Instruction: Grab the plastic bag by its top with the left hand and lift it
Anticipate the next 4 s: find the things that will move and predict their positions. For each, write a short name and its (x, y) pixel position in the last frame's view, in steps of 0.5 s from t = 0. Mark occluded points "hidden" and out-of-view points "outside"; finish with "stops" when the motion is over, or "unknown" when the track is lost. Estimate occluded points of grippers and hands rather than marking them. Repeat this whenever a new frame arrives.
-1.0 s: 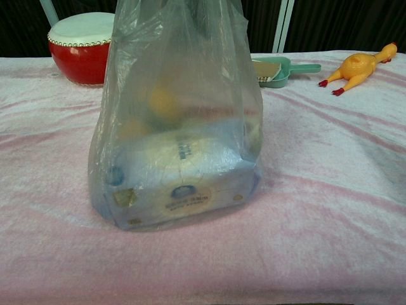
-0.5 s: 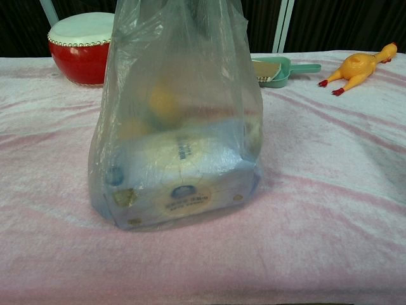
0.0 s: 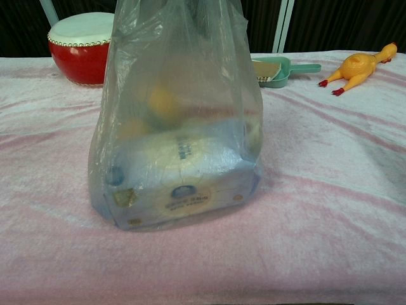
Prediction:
translucent plastic bag of groceries: (176, 118) (176, 118) (179, 118) (182, 117) (189, 112) (221, 77) (178, 65) (198, 51) (206, 34)

